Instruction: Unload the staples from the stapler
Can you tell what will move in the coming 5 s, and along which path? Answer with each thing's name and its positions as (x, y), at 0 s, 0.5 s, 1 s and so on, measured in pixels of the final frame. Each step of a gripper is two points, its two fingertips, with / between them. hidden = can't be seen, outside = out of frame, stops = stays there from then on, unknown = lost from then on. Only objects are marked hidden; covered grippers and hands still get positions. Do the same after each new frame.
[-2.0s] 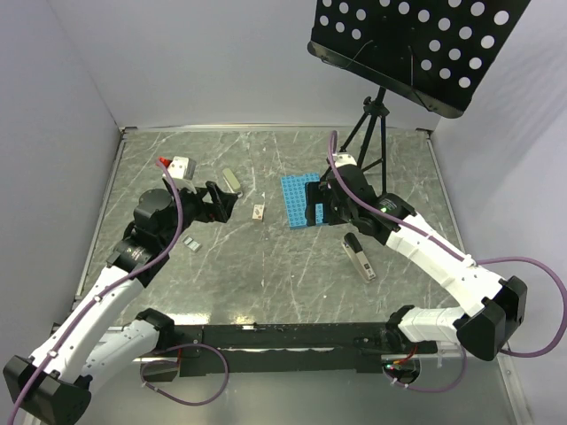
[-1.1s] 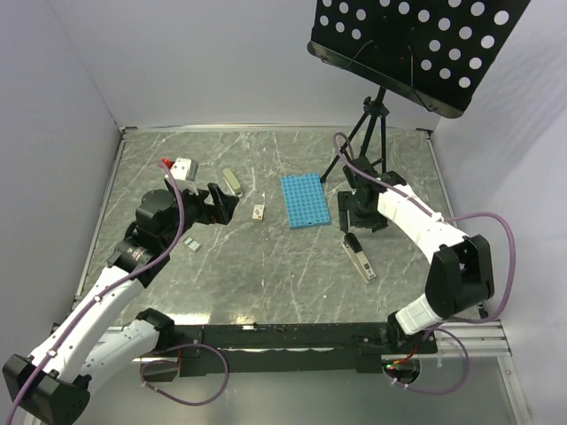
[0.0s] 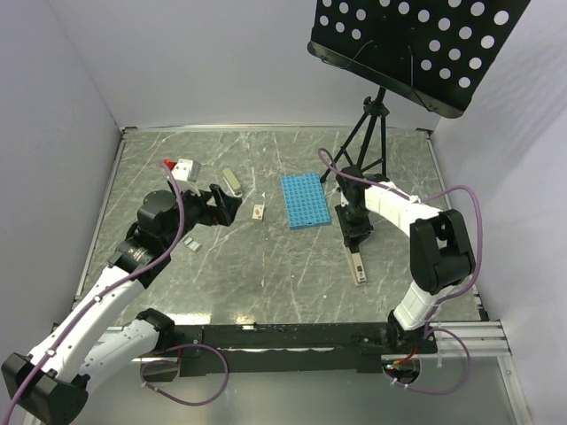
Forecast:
large black and beige stapler: (355, 259) (320, 246) (289, 242) (285, 243) (283, 242) (280, 242) (277, 242) (272, 246) (267, 246) (264, 244) (269, 243)
robot's left gripper: (213, 193)/(240, 199) (231, 209)/(249, 207) (252, 218)/(265, 215) (260, 220)/(270, 217) (266, 225)/(274, 222) (270, 225)/(270, 225) (267, 228)/(268, 228) (258, 230)/(258, 230) (248, 227)/(248, 227) (236, 216)/(237, 216) (243, 210)/(243, 210)
robot's right gripper: (348, 245)/(355, 243) (305, 227)/(313, 224) (284, 227)/(291, 223) (280, 229)/(286, 225) (275, 226)/(282, 222) (271, 228)/(280, 223) (263, 224)/(275, 217) (271, 226)/(277, 222) (284, 235)/(291, 231) (297, 260)/(303, 256) (295, 274)/(311, 266)

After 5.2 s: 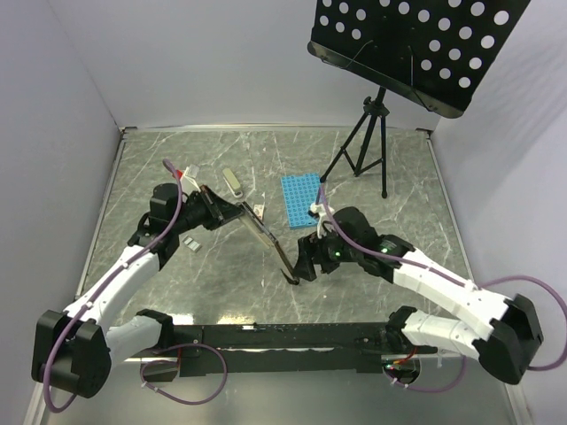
large black and beige stapler: (270, 243) (274, 247) (277, 249) (277, 251) (279, 251) (288, 251) (296, 258) (300, 268) stops
robot's left gripper: (244, 210)/(244, 210) (250, 212)/(250, 212) (252, 212)/(252, 212) (253, 214)/(253, 214) (253, 215)/(253, 215) (246, 214)/(250, 211) (216, 202)/(225, 194) (185, 209)/(198, 197) (180, 216)/(193, 202) (177, 216)/(189, 202) (172, 216)/(185, 201)
robot's right gripper: (292, 273)/(311, 262) (280, 254)/(293, 241) (276, 251)/(279, 242) (274, 253)/(275, 247) (275, 257)/(275, 255) (283, 254)/(285, 251) (297, 256)/(304, 254) (300, 269)/(309, 265) (301, 277)/(308, 271) (299, 262)/(305, 255) (298, 266)/(303, 260)

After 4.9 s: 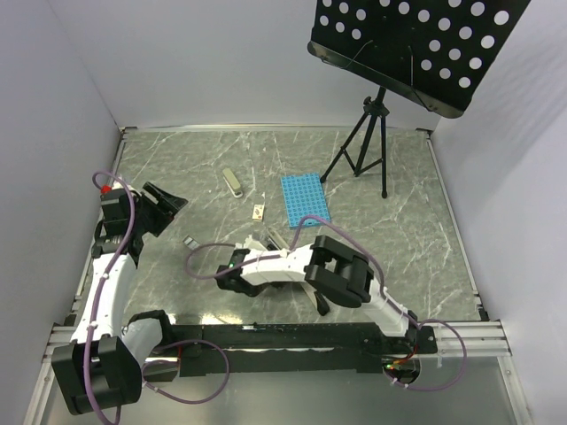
large black and beige stapler: (299, 270) (299, 264) (277, 262) (273, 255) (272, 255) (269, 250) (270, 250) (269, 251) (300, 239) (353, 242) (356, 244)
robot's left gripper: (172, 216)/(185, 201) (183, 211)/(195, 198) (228, 210)/(238, 210) (247, 210)/(253, 213) (249, 211)/(251, 210) (243, 212)/(246, 209) (242, 210)/(245, 207) (242, 210)/(245, 207) (239, 206)/(250, 195) (217, 208)/(238, 198) (209, 214)/(233, 204)
robot's right gripper: (298, 269)/(303, 262) (295, 261)/(304, 255) (270, 262)/(275, 258) (265, 259)/(267, 256) (265, 257)/(272, 250) (257, 246)/(271, 234) (260, 247)/(275, 233) (262, 241)/(263, 240) (291, 231)/(295, 229) (348, 230)/(354, 229) (354, 237)/(359, 236)

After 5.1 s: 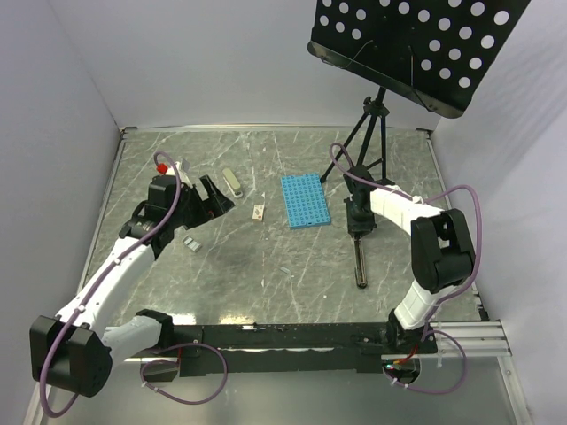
small olive and white stapler: (232, 182) (232, 182) (232, 182) (232, 182) (232, 183) (240, 192) (253, 203) (256, 200) (254, 198) stops
robot's left gripper: (209, 214)/(232, 204) (200, 207)/(225, 194) (206, 189)/(228, 174) (219, 189)/(237, 177) (228, 188)/(238, 182) (234, 198)/(239, 195) (249, 205)/(253, 202) stops
robot's right gripper: (354, 235)/(359, 235) (351, 233)/(359, 233) (342, 225)/(361, 225) (321, 227)/(340, 224) (320, 226)/(340, 223) (306, 225)/(324, 221) (279, 215)/(294, 208) (259, 220)/(273, 214) (255, 220)/(264, 216) (255, 217)/(263, 214) (257, 219)/(257, 219)

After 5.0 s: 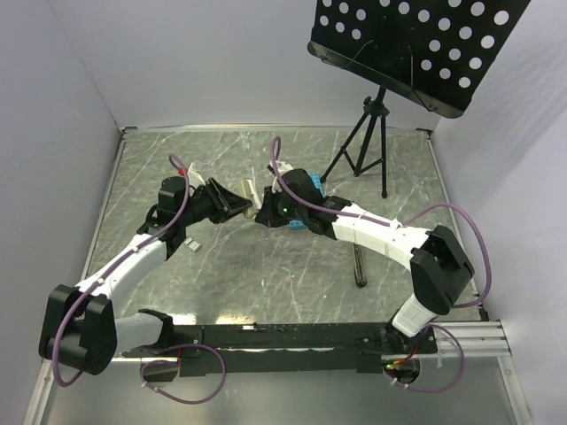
small olive and white stapler: (251, 199) (254, 205) (256, 209) (264, 210) (273, 215) (278, 229) (279, 238) (279, 241) (267, 233) (260, 222) (263, 223)
robot's left gripper: (248, 206)/(251, 203) (249, 214)/(253, 211) (252, 219)/(256, 216) (246, 218)/(257, 211) (238, 211)/(253, 227) (271, 215)/(271, 244) (284, 228)/(278, 253) (282, 244)/(280, 253) (270, 238)/(268, 248) (252, 216)/(255, 226) (256, 218)/(259, 227)
robot's right gripper: (257, 219)/(257, 219) (264, 223)/(264, 223) (268, 225)/(269, 224) (273, 227)/(274, 226) (288, 231)/(289, 231) (287, 246)/(288, 246) (287, 253)/(287, 253) (286, 255)/(286, 255) (285, 252)/(286, 252) (292, 257)/(292, 257) (289, 227)/(304, 207)

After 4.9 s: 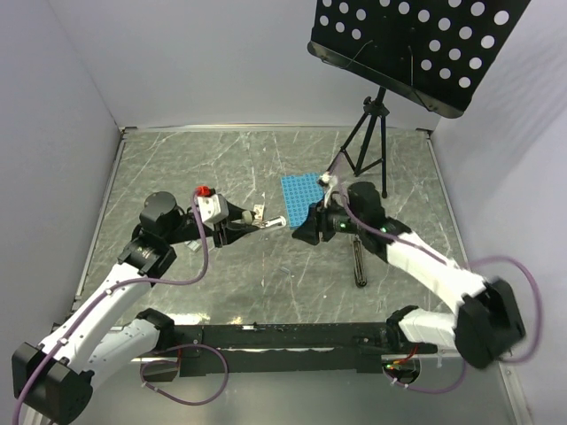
small olive and white stapler: (263, 220) (263, 229) (265, 230) (260, 229) (254, 234) (249, 241) (248, 248) (248, 252) (245, 259) (244, 256) (253, 252)
robot's left gripper: (255, 216)/(258, 226) (256, 217)/(259, 225) (259, 217)/(262, 223) (259, 213)/(263, 219) (252, 213)/(257, 216) (247, 217)/(252, 218) (242, 227)/(248, 224) (244, 233)/(250, 230) (243, 237)/(250, 235) (247, 229)/(253, 230) (259, 227)/(262, 232)
robot's right gripper: (292, 235)/(300, 228) (289, 239)/(304, 209) (271, 246)/(279, 215) (259, 242)/(261, 227) (252, 246)/(257, 235) (248, 255)/(253, 245) (244, 261)/(250, 254) (245, 261)/(257, 251) (251, 249)/(264, 238) (263, 250)/(272, 236) (259, 255)/(262, 238)

